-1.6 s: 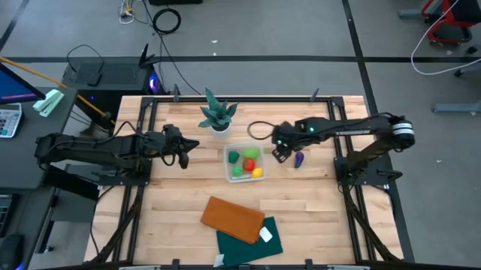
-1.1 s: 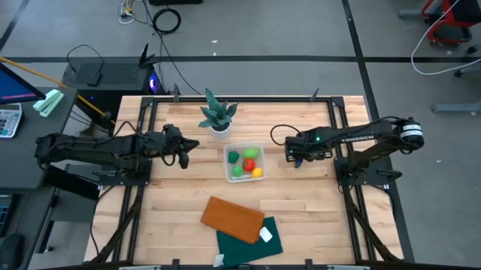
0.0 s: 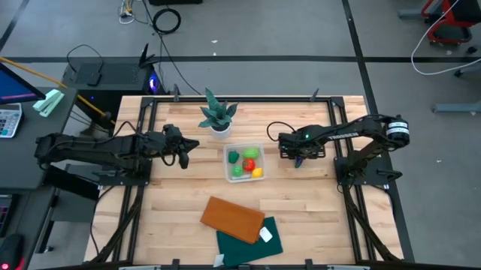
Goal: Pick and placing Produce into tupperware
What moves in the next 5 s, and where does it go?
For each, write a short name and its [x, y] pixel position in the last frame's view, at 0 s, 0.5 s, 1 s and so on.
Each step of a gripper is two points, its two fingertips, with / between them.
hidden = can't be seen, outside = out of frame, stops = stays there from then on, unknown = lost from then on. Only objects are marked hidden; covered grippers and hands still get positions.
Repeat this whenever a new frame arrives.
purple toy eggplant: [299, 160] [288, 154] [277, 148] [266, 148] [258, 156] [249, 165] [244, 170] [242, 175] stops
robot's right gripper: [293, 156]/[303, 156] [292, 158]/[298, 158] [279, 151]/[284, 150] [257, 134]/[261, 133] [250, 151]/[253, 149] [247, 161]/[250, 158] [248, 163]/[253, 160] [248, 163]/[254, 160] [259, 155]/[264, 151] [276, 142]/[277, 141] [294, 134]/[294, 134]

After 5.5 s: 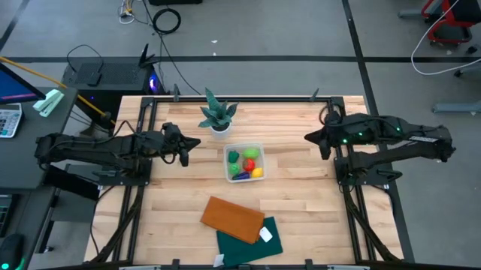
robot's left gripper: [201, 140]/[201, 141] [201, 140]/[201, 141] [200, 140]/[201, 140] [199, 141]/[200, 142] [199, 141]/[200, 142] [199, 141]/[200, 142] [199, 141]/[200, 142] [201, 139]/[202, 139] [191, 136]/[191, 136] [189, 140]/[189, 140] [191, 146]/[191, 146]
robot's right gripper: [305, 137]/[305, 137] [307, 144]/[307, 144] [319, 140]/[319, 140] [308, 146]/[308, 146] [306, 151]/[306, 151] [302, 155]/[302, 155] [299, 160]/[299, 160] [295, 164]/[295, 164] stops

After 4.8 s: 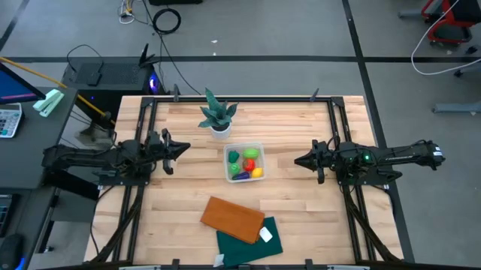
robot's left gripper: [190, 144]/[190, 144] [191, 149]/[191, 150] [188, 148]/[188, 148] [190, 155]/[190, 156] stops

